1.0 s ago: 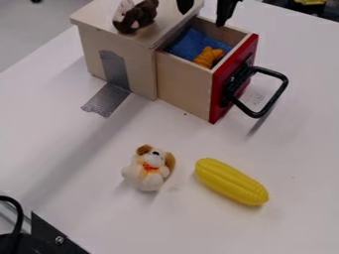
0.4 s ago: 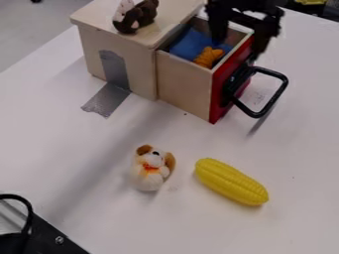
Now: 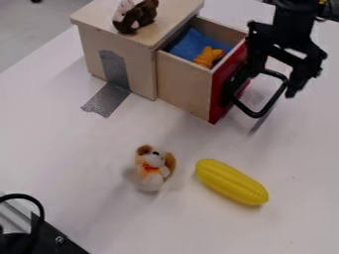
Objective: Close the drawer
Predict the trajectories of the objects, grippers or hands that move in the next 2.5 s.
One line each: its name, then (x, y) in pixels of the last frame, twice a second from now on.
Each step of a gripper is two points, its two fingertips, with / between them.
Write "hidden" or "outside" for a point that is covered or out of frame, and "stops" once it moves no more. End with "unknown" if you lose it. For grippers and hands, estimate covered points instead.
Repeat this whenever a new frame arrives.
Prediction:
wooden drawer with red front: (204, 68) (203, 68) (198, 66) (194, 65) (176, 58) (146, 47)
black robot gripper: (252, 77)/(288, 97) (261, 99)/(294, 119) (256, 104)/(280, 118) (251, 108)/(265, 116) (231, 102)/(240, 107) (199, 85)/(208, 90)

